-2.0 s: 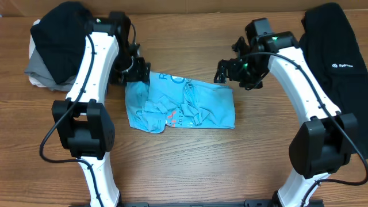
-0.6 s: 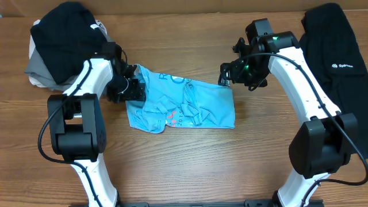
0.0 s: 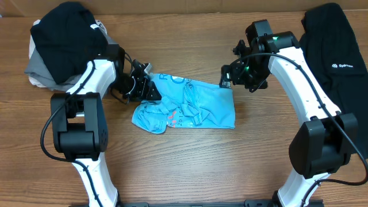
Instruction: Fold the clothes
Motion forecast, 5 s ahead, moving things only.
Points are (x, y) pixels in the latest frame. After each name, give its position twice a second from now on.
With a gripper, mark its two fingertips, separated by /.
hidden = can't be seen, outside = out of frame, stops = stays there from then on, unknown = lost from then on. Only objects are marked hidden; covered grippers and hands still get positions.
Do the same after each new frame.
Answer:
light blue printed T-shirt: (183, 104) (184, 106) (175, 101) (197, 102) (198, 103) (199, 101) (199, 101) (199, 101) (199, 101) (200, 102) (202, 104)
robot's left gripper: (150, 99)/(161, 98) (150, 100)/(150, 100) (158, 86)/(158, 86) (208, 88)/(208, 88) (214, 96)/(237, 103) (211, 51)/(238, 55) (158, 55)/(185, 52) (159, 57)/(185, 55) (161, 57)/(188, 55) (165, 66)/(191, 64) (164, 70)/(190, 68)
robot's right gripper: (221, 88)/(244, 88) (228, 94)/(228, 94) (219, 105)/(219, 105) (264, 74)/(264, 74) (276, 69)/(279, 71) (275, 74)/(281, 77) (225, 115)/(236, 116) (205, 118)/(220, 119) (207, 124)/(218, 124) (213, 121)/(213, 121) (234, 131)/(234, 131)

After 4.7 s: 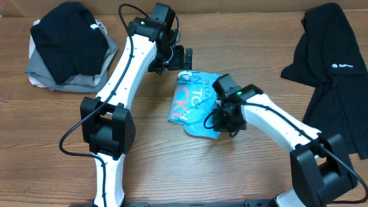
light blue printed T-shirt: (200, 103) (203, 105) (203, 106) (198, 107) (185, 104) (172, 101) (167, 97) (163, 92) (160, 87) (142, 65) (124, 42)
robot's left gripper: (165, 69)/(191, 67) (164, 72)/(190, 71) (190, 92)/(204, 96) (181, 115)/(181, 115) (130, 88)/(150, 97) (169, 75)/(189, 91) (178, 95)/(196, 113) (173, 98)/(188, 114) (171, 90)/(172, 91) (151, 60)/(152, 60) (125, 9)/(126, 9)
robot's right gripper: (221, 129)/(221, 129) (234, 134)/(242, 134) (246, 92)/(264, 97) (246, 92)/(265, 97) (246, 92)/(266, 96) stops

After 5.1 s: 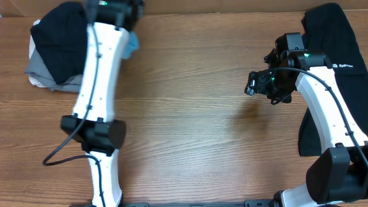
light blue printed T-shirt: (121, 37) (41, 37) (40, 37) (41, 38) (63, 40) (71, 39) (72, 35) stops
robot's left gripper: (110, 2)/(111, 2) (23, 6)/(25, 7) (29, 19)/(30, 19) (28, 23)/(29, 23) (77, 32)/(102, 32) (90, 17)/(117, 17) outside outside stops
robot's right gripper: (245, 93)/(268, 98) (244, 93)/(267, 98) (244, 93)/(266, 98) (244, 92)/(266, 97) (243, 92)/(266, 97) (241, 91)/(267, 96) (249, 62)/(279, 65) (270, 73)/(306, 73) (277, 67)/(315, 64) (256, 103)/(288, 89) (248, 121)/(278, 108)

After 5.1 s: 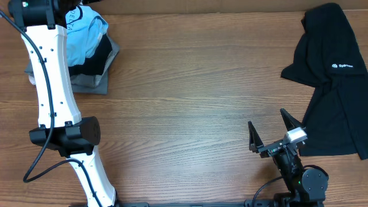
robot's left gripper: outside outside outside outside outside (90, 34)/(123, 41) (105, 93)/(136, 101) (109, 113)/(139, 120) (101, 120)/(132, 123) stops

